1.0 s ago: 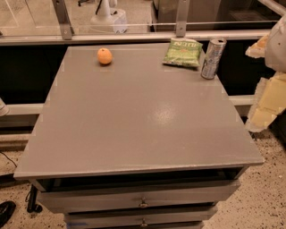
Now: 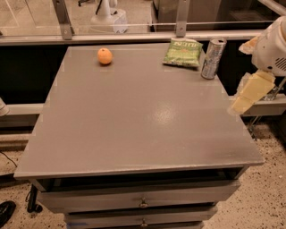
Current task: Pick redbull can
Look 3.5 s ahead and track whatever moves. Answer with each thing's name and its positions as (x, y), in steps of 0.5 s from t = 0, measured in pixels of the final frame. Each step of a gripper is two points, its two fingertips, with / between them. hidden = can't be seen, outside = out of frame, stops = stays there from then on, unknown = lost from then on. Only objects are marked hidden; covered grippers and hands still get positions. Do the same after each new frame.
robot gripper: (231, 112)/(240, 49) (220, 98)/(242, 46) (211, 84)/(244, 41) (205, 76)/(242, 43) (200, 71)/(236, 48) (194, 68)/(225, 51) (195, 64)/(216, 53) (198, 61)/(212, 53)

